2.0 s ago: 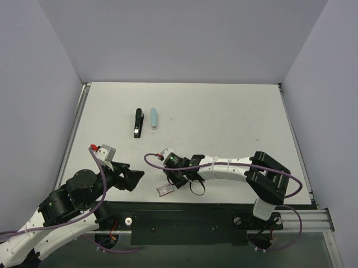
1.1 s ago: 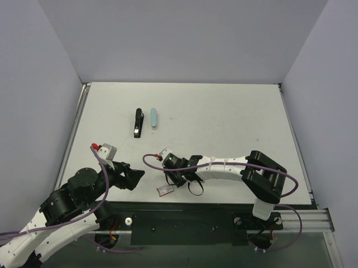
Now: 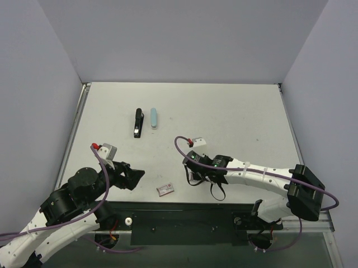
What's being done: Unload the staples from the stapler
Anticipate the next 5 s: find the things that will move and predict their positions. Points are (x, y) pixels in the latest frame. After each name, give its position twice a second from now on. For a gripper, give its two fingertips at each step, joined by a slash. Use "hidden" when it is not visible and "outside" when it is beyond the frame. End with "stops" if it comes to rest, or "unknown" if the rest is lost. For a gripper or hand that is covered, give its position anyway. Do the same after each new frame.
robot's left gripper: (129, 165)/(144, 171) (130, 165)/(144, 171) (130, 165)/(144, 171) (130, 165)/(144, 171) (130, 165)/(144, 171) (130, 165)/(144, 171) (130, 165)/(144, 171) (130, 165)/(144, 171) (130, 165)/(144, 171) (132, 165)/(146, 171) (143, 176)/(153, 178)
robot's right gripper: (195, 172)/(198, 172) (200, 176)/(202, 176) (199, 176)/(202, 176) (198, 176)/(201, 176) (197, 175)/(200, 175) (196, 174)/(199, 174) (196, 174)/(199, 174) (196, 175)/(200, 175) (196, 174)/(200, 175) (201, 172)/(207, 173) (208, 177)/(216, 177)

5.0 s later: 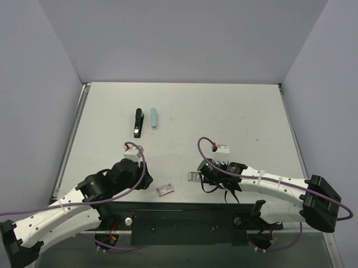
small inner tray of staples: (195, 176) (195, 176) (195, 176) (195, 176) (195, 176) (195, 176) (193, 176) (191, 179) (186, 183) (183, 184) (183, 185)
robot's left gripper: (145, 178)/(152, 179) (152, 188)/(152, 188) (153, 190)/(153, 190) (153, 191)/(153, 191) (154, 191)/(154, 191) (154, 191)/(154, 191) (155, 191)/(155, 191) (156, 191)/(156, 191) (158, 190)/(158, 190) stops
robot's right gripper: (208, 177)/(216, 177) (208, 175)/(216, 176) (205, 176)/(211, 176) (204, 176)/(208, 177) (203, 177)/(206, 177) (202, 176)/(204, 176) (200, 176)/(202, 176) (199, 179)/(200, 179) (193, 181)/(194, 181) (189, 183)/(190, 182) (188, 184)/(189, 184)

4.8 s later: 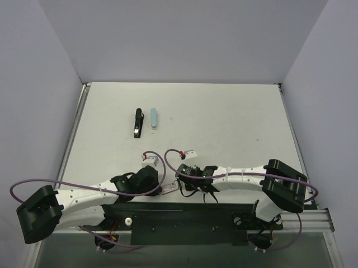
red and white staple box sleeve: (168, 189) (169, 189) (169, 189) (170, 190) (171, 190) (171, 190) (172, 189) (173, 189) (174, 189) (174, 189) (176, 190)
robot's right gripper: (188, 184)/(189, 183) (188, 186)/(190, 186) (191, 187)/(192, 187) (193, 188)/(195, 188) (194, 188)/(195, 188) (193, 188)/(195, 187) (194, 185)/(195, 185) (194, 185)/(196, 184) (194, 185)/(195, 185) (195, 187)/(196, 187) (197, 187)/(198, 187)

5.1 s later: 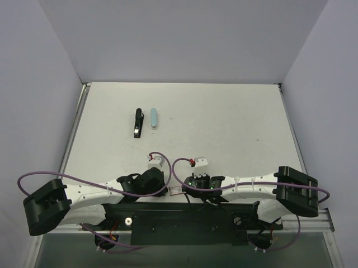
robot's right gripper: (198, 187)/(199, 187) (200, 188)/(201, 187) (200, 188)/(201, 188) (197, 189)/(198, 189) (196, 190)/(198, 189) (195, 189)/(196, 188) (195, 186)/(197, 186) (192, 185)/(194, 184) (185, 186)/(187, 185) (184, 188)/(187, 187) (193, 184)/(196, 183)

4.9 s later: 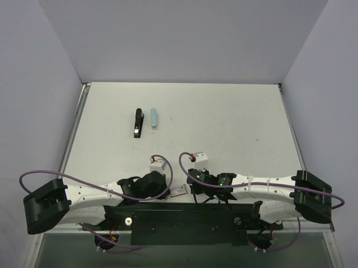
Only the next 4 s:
robot's left gripper: (168, 192)/(168, 192) (169, 192)/(169, 192) (169, 192)/(169, 192) (168, 192)/(168, 192) (167, 192)/(167, 192) (168, 183)/(168, 183) (151, 164)/(168, 168) (133, 156)/(152, 159) (129, 154)/(148, 158)
robot's right gripper: (191, 185)/(195, 183) (196, 187)/(198, 186) (188, 187)/(190, 187) (181, 187)/(183, 186) (190, 185)/(191, 185) (205, 173)/(215, 173) (205, 162)/(227, 160) (209, 156)/(233, 154) (214, 155)/(238, 154)

